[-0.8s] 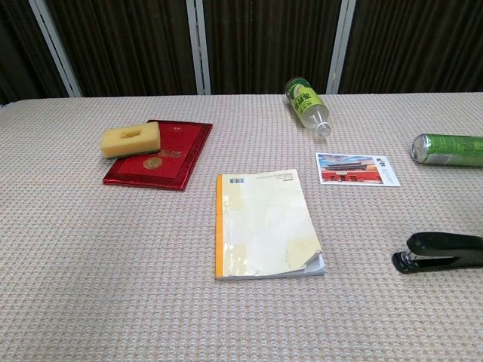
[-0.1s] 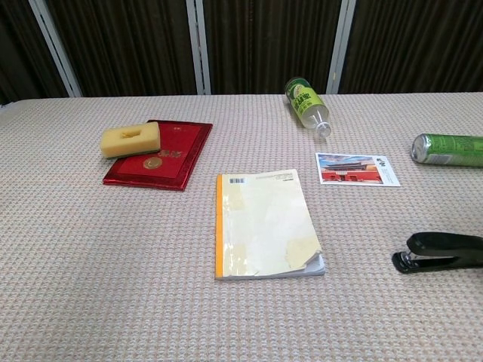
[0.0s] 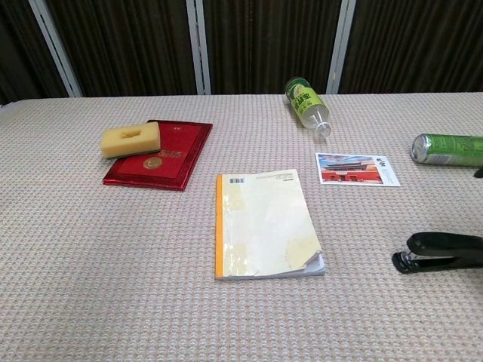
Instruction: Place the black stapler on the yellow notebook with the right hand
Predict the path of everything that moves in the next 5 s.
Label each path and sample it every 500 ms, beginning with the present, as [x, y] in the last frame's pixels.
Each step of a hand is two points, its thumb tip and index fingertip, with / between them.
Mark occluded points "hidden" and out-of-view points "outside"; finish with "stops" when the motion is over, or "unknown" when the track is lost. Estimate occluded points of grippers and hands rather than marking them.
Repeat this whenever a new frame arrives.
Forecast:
black stapler: [445, 252] [445, 252] [445, 255] [445, 254] [440, 244] [410, 232] [326, 234] [264, 235] [249, 226] [258, 224] [266, 227]
right robot hand: [481, 249]/[475, 176] [465, 267]/[436, 219] [452, 270]/[438, 234] [443, 269]/[438, 240] [436, 259]/[433, 229] [405, 246]/[401, 216] [322, 247]/[318, 220] [261, 248]/[256, 221] [246, 239]/[240, 213] [255, 237]/[249, 211] [263, 238]/[248, 208]

